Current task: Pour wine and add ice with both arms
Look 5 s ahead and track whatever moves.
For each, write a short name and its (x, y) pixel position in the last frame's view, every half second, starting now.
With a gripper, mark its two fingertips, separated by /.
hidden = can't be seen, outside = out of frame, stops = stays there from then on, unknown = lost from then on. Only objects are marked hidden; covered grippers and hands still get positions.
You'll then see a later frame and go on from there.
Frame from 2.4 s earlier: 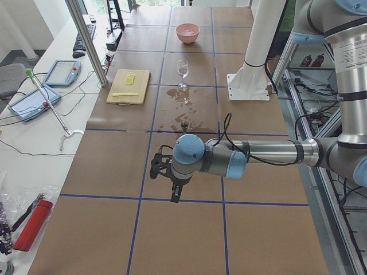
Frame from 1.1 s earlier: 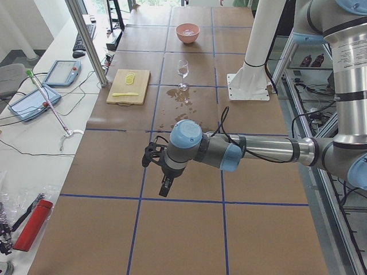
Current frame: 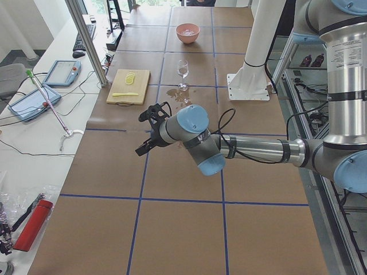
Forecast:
robot's left gripper: (139, 150)/(155, 138) (144, 129)/(156, 116) (153, 118)/(161, 105) (164, 120)/(170, 107) (176, 126)/(180, 114) (179, 131)/(183, 119) (181, 133)/(184, 121) (180, 136)/(183, 127) (181, 135)/(182, 128) (182, 135)/(184, 128) (182, 133)/(183, 130)

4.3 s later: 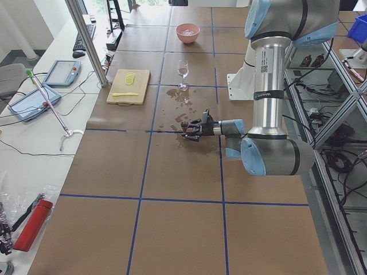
steel jigger: (184, 129) (184, 129) (184, 128) (185, 123) (187, 112) (189, 98) (192, 84) (191, 76) (187, 71) (183, 66) (183, 66)
robot's left gripper: (182, 135)/(183, 127) (182, 134)/(184, 128) (182, 132)/(183, 129) (182, 128)/(183, 126) (183, 113)/(184, 111) (188, 97)/(190, 96) (192, 85)/(194, 84) (187, 75)/(189, 75) (182, 69)/(185, 69) stops

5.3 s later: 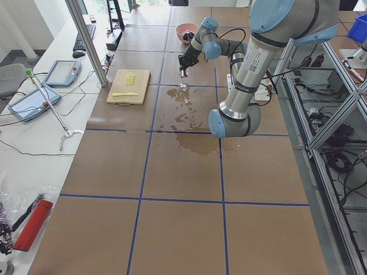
steel jigger: (183, 66) (182, 64) (182, 63) (181, 62) (181, 61) (182, 60) (180, 60) (177, 60) (175, 64) (173, 77) (169, 98)
robot's left gripper: (181, 71)/(184, 71) (181, 70)/(184, 71) (180, 69)/(183, 70) (179, 69)/(182, 70) (180, 68)/(183, 70) (180, 66)/(183, 67) (177, 61)/(180, 63) (175, 60)/(177, 61) (171, 67)/(174, 67) (173, 78)/(175, 77) (167, 101)/(169, 99)

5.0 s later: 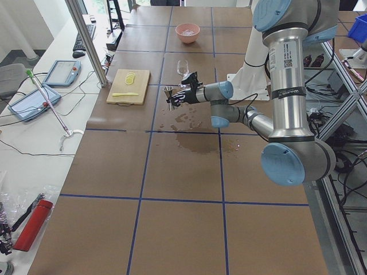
steel jigger: (169, 98) (168, 117) (171, 122) (176, 126) (179, 129) (181, 129) (182, 128) stops
robot's left gripper: (167, 101)/(169, 99) (165, 120)/(166, 118) (172, 129)/(173, 127) (176, 132)/(177, 129) (178, 132)/(179, 130) (180, 131)/(180, 129) (181, 131)/(181, 128) stops

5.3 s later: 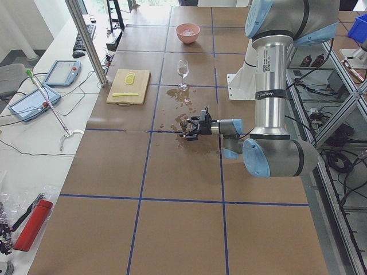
robot's left gripper: (179, 134)/(182, 123) (178, 128)/(182, 115) (177, 118)/(182, 105) (165, 122)/(173, 111) (148, 136)/(157, 127) (138, 166)/(147, 154) (160, 193)/(165, 174) (174, 198)/(175, 178) (175, 194)/(176, 175) stops
robot's right gripper: (186, 2)/outside (186, 2)/outside (186, 2)/outside (186, 1)/outside (186, 2)/outside (186, 1)/outside (185, 1)/outside (184, 13)/(184, 8) (184, 29)/(183, 24) (188, 31)/(187, 27) (189, 32)/(188, 28)

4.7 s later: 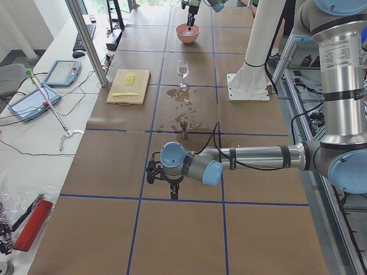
clear ice cube: (188, 32) (188, 32) (188, 32) (188, 32) (187, 30) (185, 26) (185, 31) (186, 39) (186, 47) (186, 53) (184, 57)
robot's left gripper: (175, 194)/(176, 175) (175, 194)/(176, 175) (175, 195)/(176, 175) (176, 195)/(177, 176) (176, 195)/(177, 176) (176, 197)/(176, 178) (180, 201)/(179, 181) (178, 204)/(176, 182) (172, 208)/(171, 186) stops
robot's right gripper: (189, 31)/(188, 27) (189, 33)/(188, 29) (189, 33)/(188, 29) (188, 33)/(188, 31) (188, 31)/(188, 30) (187, 26)/(186, 25) (182, 26)/(181, 25) (178, 33)/(178, 32) (187, 46)/(186, 45) (188, 54)/(187, 52) (185, 58)/(185, 56)

